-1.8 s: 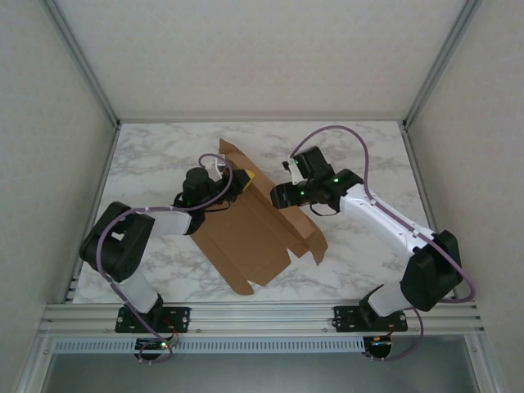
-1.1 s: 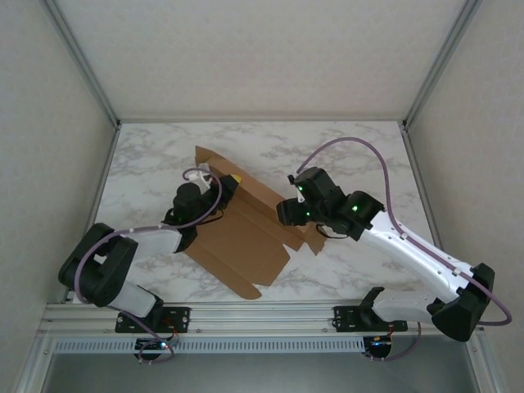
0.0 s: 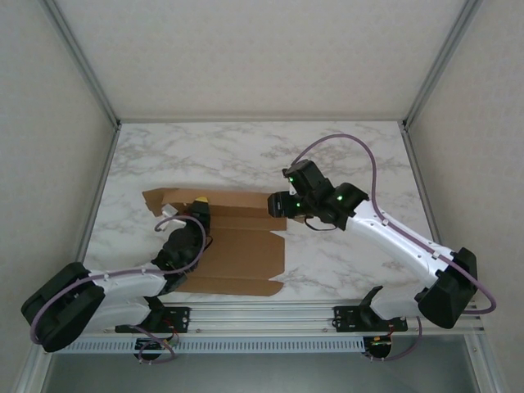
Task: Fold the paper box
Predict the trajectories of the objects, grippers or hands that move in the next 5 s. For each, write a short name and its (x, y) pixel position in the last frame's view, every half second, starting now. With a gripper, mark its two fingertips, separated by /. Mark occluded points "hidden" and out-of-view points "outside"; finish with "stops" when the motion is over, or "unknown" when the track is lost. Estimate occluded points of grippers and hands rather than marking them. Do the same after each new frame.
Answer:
brown cardboard box: (223, 238) (222, 240) (222, 242) (222, 242) (223, 242) (223, 241) (222, 240) (221, 237) (219, 233) (215, 228) (217, 225)
robot's left gripper: (203, 197)/(203, 197) (199, 205)/(199, 205) (200, 203)/(200, 203) (201, 201)/(201, 201) (201, 201)/(201, 201) (200, 201)/(200, 200) (200, 200)/(200, 200) (199, 193)/(199, 193) (194, 190)/(194, 190) (190, 188)/(190, 188) (191, 183)/(191, 183)
robot's right gripper: (272, 205)/(288, 204) (267, 207)/(284, 207) (266, 205)/(283, 208) (260, 195)/(275, 201) (257, 198)/(271, 204) (252, 196)/(261, 202) (275, 200)/(287, 204) (282, 227)/(291, 228) (278, 216)/(291, 219) (274, 209)/(287, 213) (270, 205)/(280, 209)

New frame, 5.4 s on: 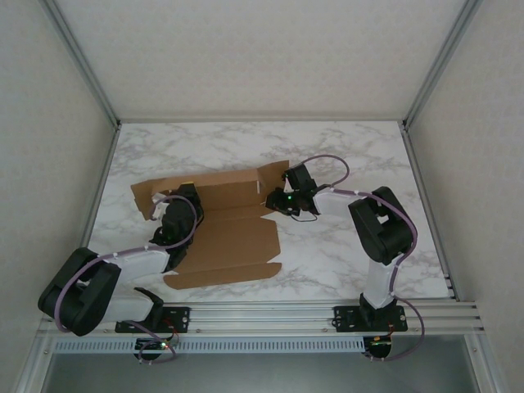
robot's left gripper: (191, 182)/(191, 182) (193, 181)/(193, 181) (192, 181)/(192, 181) (195, 182)/(195, 181) (198, 181)/(198, 181) (199, 181)/(199, 181) (201, 181)/(201, 181) (202, 181)/(202, 180) stops
robot's right gripper: (267, 205)/(272, 207) (251, 203)/(259, 207) (249, 202)/(260, 206) (273, 192)/(287, 193) (288, 190)/(305, 179) (294, 186)/(304, 174) (294, 189)/(298, 184) (289, 186)/(290, 185) (289, 179)/(292, 179) (279, 179)/(289, 185) (292, 173)/(312, 181)

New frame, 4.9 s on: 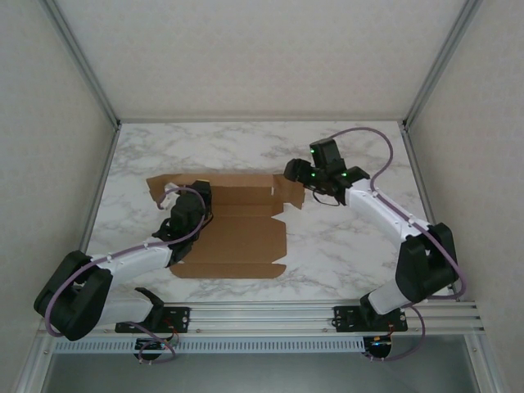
brown cardboard box: (226, 223) (227, 223) (226, 223) (225, 225) (224, 226) (225, 226) (226, 225) (227, 223) (227, 220) (231, 217) (233, 214)
robot's right gripper: (289, 172)/(307, 180) (308, 168)/(328, 171) (315, 182)/(329, 183) (298, 201)/(307, 201) (284, 203)/(294, 199) (275, 209)/(283, 200) (275, 209)/(282, 202) (276, 202)/(284, 196) (274, 196)/(282, 189) (277, 188)/(280, 186) (279, 180)/(280, 180)

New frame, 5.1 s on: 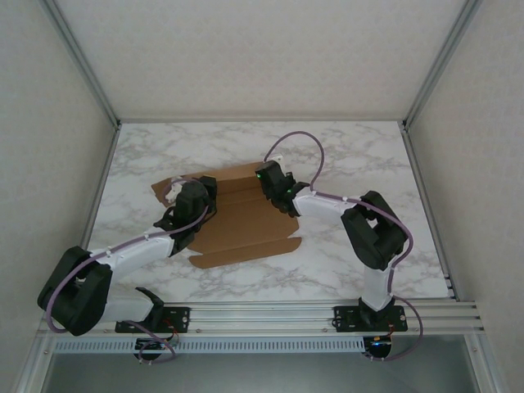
brown cardboard box: (233, 214) (248, 210) (255, 215) (257, 222) (259, 227) (259, 229) (260, 232) (260, 234) stops
robot's left gripper: (212, 178)/(212, 178) (208, 189)/(213, 172) (193, 198)/(208, 185) (197, 184)/(221, 176) (203, 178)/(223, 171) (204, 195)/(223, 187) (216, 195)/(229, 188) (224, 194)/(230, 189) (226, 193)/(228, 191) (209, 201)/(220, 192) (197, 209)/(207, 201)
robot's right gripper: (278, 179)/(280, 179) (295, 184)/(297, 184) (305, 191)/(307, 191) (303, 196)/(305, 195) (304, 198)/(306, 197) (304, 198)/(305, 197) stops

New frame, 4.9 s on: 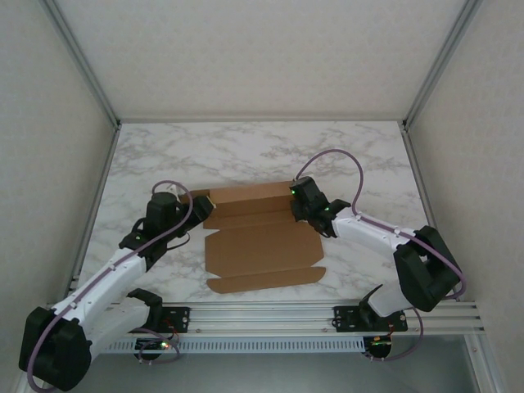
robot's left gripper: (197, 210)/(208, 202) (196, 208)/(208, 199) (195, 222)/(201, 216) (199, 236)/(207, 229) (199, 232)/(208, 224) (204, 228)/(212, 221) (199, 217)/(204, 212) (205, 229)/(209, 226) (208, 217)/(212, 214) (205, 220)/(214, 215) (216, 209)/(224, 204)

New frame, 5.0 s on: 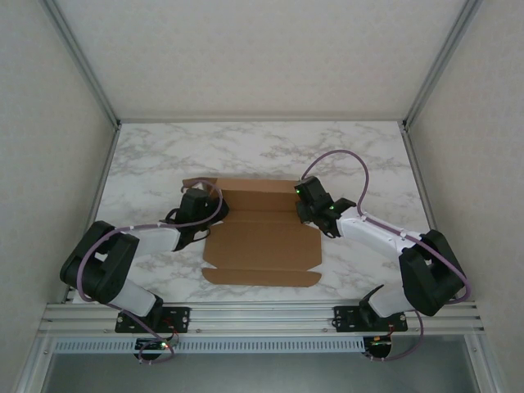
brown cardboard box: (257, 231) (256, 230) (261, 232) (265, 234) (266, 234) (268, 235) (271, 238) (275, 240) (279, 241) stops
robot's left gripper: (216, 209)/(224, 204) (226, 212)/(233, 208) (223, 205)/(230, 201) (192, 203)/(199, 199) (157, 197)/(164, 187) (187, 204)/(192, 197) (206, 216)/(212, 209) (208, 213)/(218, 207) (206, 215)/(221, 210) stops

